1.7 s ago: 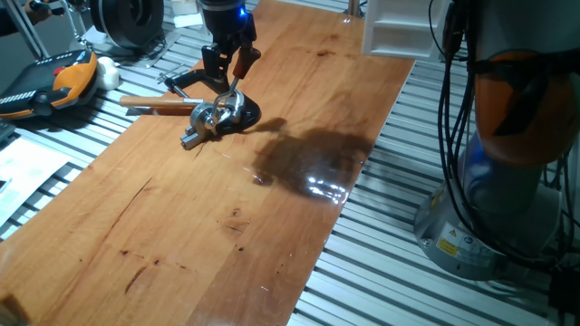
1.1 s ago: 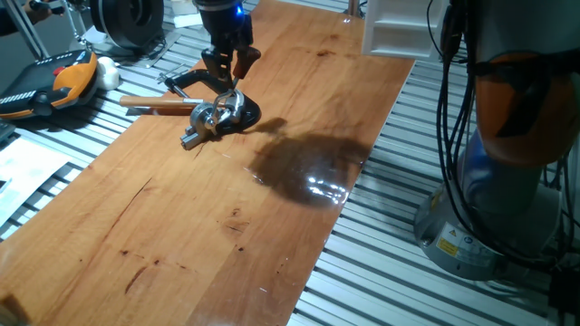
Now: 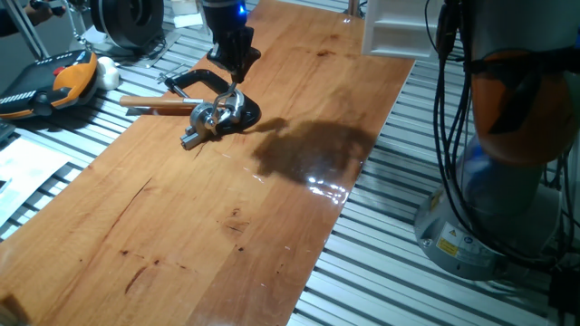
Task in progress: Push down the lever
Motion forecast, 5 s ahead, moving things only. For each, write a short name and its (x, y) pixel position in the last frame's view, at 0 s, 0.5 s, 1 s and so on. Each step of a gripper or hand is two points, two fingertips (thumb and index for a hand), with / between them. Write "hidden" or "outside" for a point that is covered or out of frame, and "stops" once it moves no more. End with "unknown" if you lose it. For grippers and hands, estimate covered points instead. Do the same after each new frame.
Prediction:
human hand: (51, 12)/(55, 6) (53, 9)/(57, 4) (56, 7)/(59, 2) (60, 5)/(63, 1) (64, 4)/(68, 1) stops
gripper: (237, 82)/(237, 82) (239, 71)/(239, 71) (249, 61)/(249, 61) (259, 59)/(259, 59) (268, 57)/(268, 57) (270, 55)/(270, 55) (270, 59)/(270, 59) (269, 57)/(269, 57) (267, 57)/(267, 57) (265, 57)/(265, 57) (262, 57)/(262, 57)

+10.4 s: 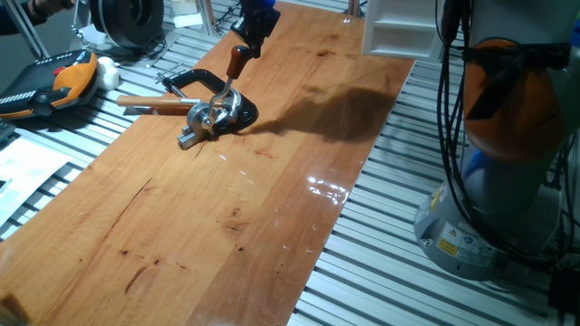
lever with wooden handle: (231, 75) (228, 74) (225, 74) (222, 75) (219, 76) (216, 77) (214, 77) (211, 78) (208, 79) (205, 81) (201, 83)
human hand: (66, 8)/(72, 4) (64, 6)/(70, 3) (61, 5)/(66, 2) (56, 5)/(62, 2) (53, 6)/(58, 2) (51, 5)/(56, 2) (48, 5)/(52, 2) (46, 5)/(51, 2) outside outside outside
gripper: (253, 57)/(253, 57) (250, 55)/(250, 55) (245, 52)/(245, 52) (240, 53)/(240, 53) (236, 57)/(236, 57) (232, 55)/(232, 55) (229, 56)/(229, 56) (228, 55)/(228, 55) (223, 53)/(223, 53) (218, 60)/(218, 60) (213, 62)/(213, 62)

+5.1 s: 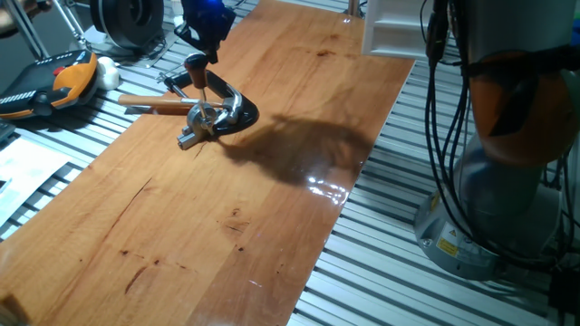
lever with wooden handle: (200, 83) (196, 86) (191, 88) (188, 91) (185, 93) (182, 95) (182, 95) (180, 96) stops
gripper: (212, 62)/(212, 62) (206, 66)/(206, 66) (200, 68)/(200, 68) (193, 71)/(193, 71) (191, 75)/(191, 75) (188, 79)/(188, 79) (187, 76)/(187, 76) (181, 81)/(181, 81) (181, 78)/(181, 78) (179, 84)/(179, 84) (179, 84)/(179, 84)

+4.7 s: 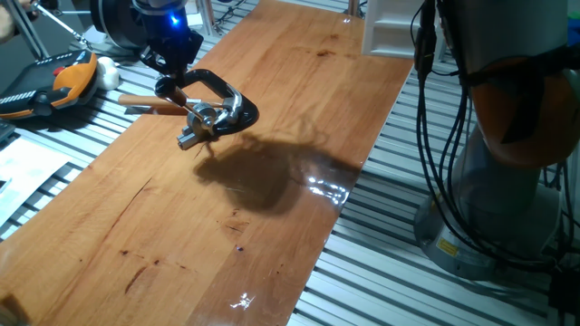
lever with wooden handle: (178, 99) (177, 99) (177, 100) (176, 100) (175, 101) (171, 107) (165, 116) (163, 122) (160, 129) (159, 135) (158, 143)
gripper: (179, 83)/(179, 83) (179, 85)/(179, 85) (180, 84)/(180, 84) (179, 84)/(179, 84) (179, 84)/(179, 84) (168, 90)/(168, 90) (158, 100)/(158, 100) (151, 108)/(151, 108) (148, 117)/(148, 117) (147, 125)/(147, 125) (146, 137)/(146, 137)

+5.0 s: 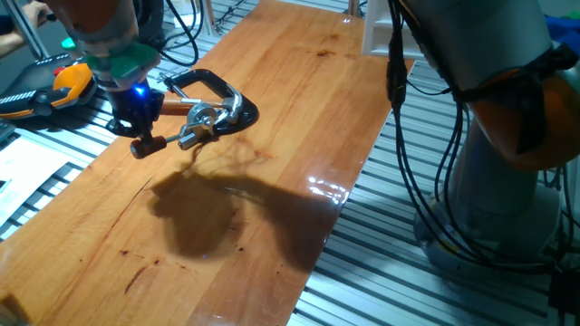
lever with wooden handle: (158, 143) (158, 144) (158, 145) (158, 148) (159, 152) (160, 155) (161, 158) (161, 159) (161, 159) (163, 162) (164, 165)
human hand: (43, 19)/(50, 11) (45, 20)/(52, 12) (47, 21)/(54, 12) (47, 22)/(55, 14) (48, 25)/(55, 17) (48, 28)/(55, 20) (49, 30)/(56, 22) (48, 31)/(55, 23) (43, 22)/(49, 15) stops
gripper: (146, 138)/(146, 138) (146, 142)/(146, 142) (146, 142)/(146, 142) (146, 147)/(146, 147) (146, 154)/(146, 154) (146, 159)/(146, 159) (148, 163)/(148, 163) (148, 165)/(148, 165) (148, 165)/(148, 165) (148, 165)/(148, 165) (153, 173)/(153, 173)

